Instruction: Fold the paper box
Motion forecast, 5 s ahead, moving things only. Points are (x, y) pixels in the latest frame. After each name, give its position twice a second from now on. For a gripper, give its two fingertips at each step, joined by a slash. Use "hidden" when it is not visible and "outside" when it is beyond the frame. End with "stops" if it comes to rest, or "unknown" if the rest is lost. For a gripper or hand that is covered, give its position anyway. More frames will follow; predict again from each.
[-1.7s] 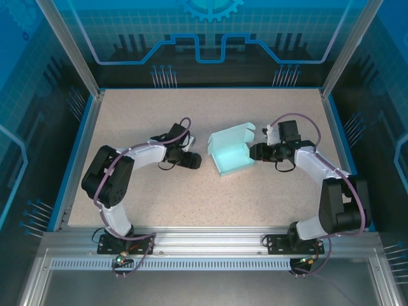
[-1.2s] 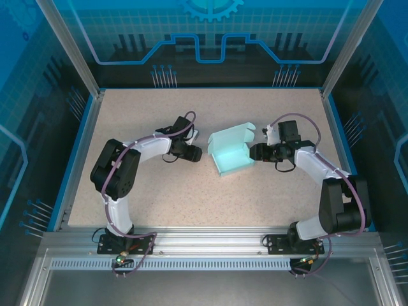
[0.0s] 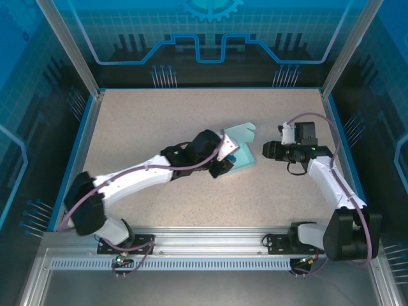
mint green paper box: (231, 149) (231, 149) (231, 149) (231, 149) (231, 149) (231, 149) (230, 148) (228, 146) (225, 143) (223, 140) (220, 138)
small blue block: (230, 160) hidden hidden hidden (233, 159) (232, 159) (231, 158) (228, 156) (225, 153) (222, 149) (220, 147)
robot's left gripper: (225, 157)/(230, 163) (231, 156)/(234, 161) (229, 156)/(233, 163) (229, 153)/(236, 163) (197, 144)/(211, 150) (193, 146)/(208, 150) (202, 143)/(211, 146) (205, 146)/(208, 147) (206, 142)/(206, 142) (205, 135)/(205, 135) (204, 133)/(204, 133)
robot's right gripper: (264, 150)/(273, 151) (274, 154)/(283, 156) (272, 154)/(281, 156) (264, 151)/(274, 152) (254, 141)/(263, 136) (247, 137)/(251, 132) (247, 137)/(249, 136) (247, 137)/(247, 136) (246, 135)/(246, 135) (243, 134)/(243, 133) (239, 131)/(240, 131)

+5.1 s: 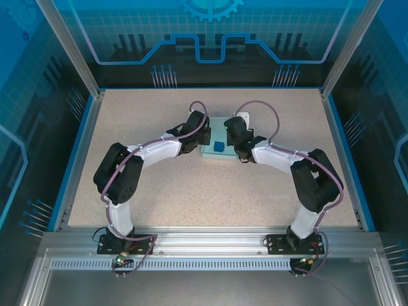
mint green paper box: (220, 138) (217, 141) (216, 145) (215, 148) (214, 151) (213, 153) stops
small blue block: (219, 147) (217, 148) (215, 151) (213, 153) stops
robot's left gripper: (203, 133)/(204, 133) (201, 136)/(202, 136) (199, 140)/(200, 140) (197, 144)/(197, 144) (195, 146)/(195, 146) (194, 146)/(195, 146) (193, 147)/(194, 147) (188, 149)/(195, 150) (182, 150)/(195, 152) (180, 146)/(195, 150) (183, 143)/(198, 149)
robot's right gripper: (239, 132)/(239, 132) (237, 135)/(238, 135) (235, 141)/(235, 141) (233, 145)/(234, 146) (232, 149)/(232, 149) stops

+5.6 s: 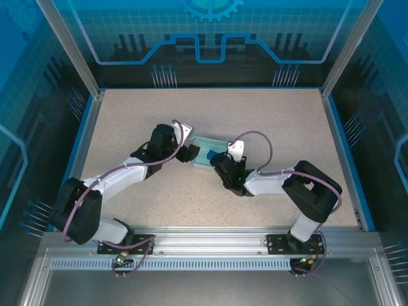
mint green paper box: (211, 154) (211, 154) (212, 152) (214, 152) (216, 155) (217, 156) (218, 158) (218, 158) (217, 161) stops
robot's left gripper: (183, 138)/(197, 146) (192, 142)/(196, 146) (196, 143)/(196, 144) (201, 145)/(201, 145) (199, 151)/(199, 151) (198, 151)/(199, 151) (198, 152)/(198, 152) (198, 152)/(198, 152) (197, 155)/(198, 156) (187, 162)/(198, 165) (182, 167)/(195, 172)
robot's right gripper: (232, 151)/(232, 151) (232, 151)/(232, 151) (232, 150)/(233, 150) (235, 150)/(235, 150) (235, 151)/(235, 151) (231, 153)/(238, 153) (236, 150)/(247, 149) (222, 133)/(232, 131) (219, 147)/(227, 145) (219, 159)/(227, 157) (221, 161)/(229, 159)

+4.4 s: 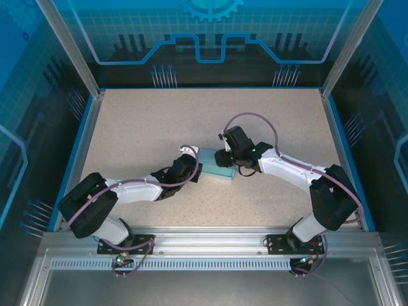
robot's left gripper: (190, 161)/(198, 164) (182, 167)/(195, 172) (183, 150)/(196, 152) (190, 159)/(203, 161) (191, 160)/(204, 162) (194, 163)/(206, 166) (193, 158)/(208, 161) (203, 142)/(216, 147) (207, 152)/(218, 156) (203, 162)/(214, 165) (206, 158)/(214, 160)
robot's right gripper: (219, 158)/(227, 155) (221, 161)/(229, 159) (221, 162)/(229, 159) (221, 165)/(228, 161) (223, 166)/(230, 162) (226, 164)/(232, 161) (229, 158)/(237, 154) (234, 179)/(242, 175) (232, 182)/(240, 181) (234, 167)/(242, 168) (232, 171)/(239, 173)

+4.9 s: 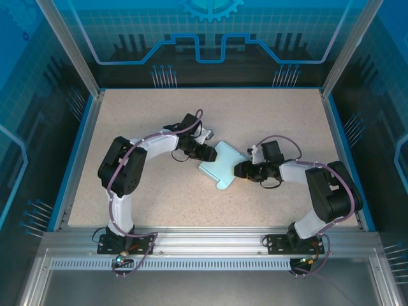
mint green paper box: (224, 164) (222, 163) (226, 163) (230, 164) (232, 161) (232, 160) (232, 159) (232, 159) (232, 159) (234, 160) (229, 161)
robot's left gripper: (205, 158)/(214, 160) (205, 160)/(211, 160) (209, 160)/(215, 161) (215, 164)/(221, 165) (217, 164)/(225, 165) (206, 156)/(217, 157) (215, 158)/(230, 168) (221, 159)/(235, 171) (223, 161)/(234, 172) (225, 162)/(231, 168) (217, 159)/(223, 166)
robot's right gripper: (233, 173)/(240, 175) (231, 164)/(233, 165) (233, 159)/(234, 160) (236, 159)/(237, 160) (232, 155)/(233, 156) (233, 152)/(233, 152) (232, 151)/(233, 151) (232, 150)/(233, 151) (232, 150)/(233, 151) (234, 150)/(236, 151) (246, 139)/(255, 140)

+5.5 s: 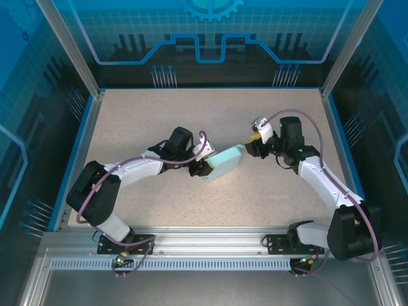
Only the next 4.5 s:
robot's right gripper: (245, 144)/(251, 138) (241, 150)/(244, 146) (241, 149)/(241, 149) (241, 149)/(241, 149) (242, 149)/(242, 149) (243, 150)/(243, 150) (243, 151)/(243, 151) (244, 152)/(244, 151) (245, 153)/(245, 153) (246, 149)/(247, 149)

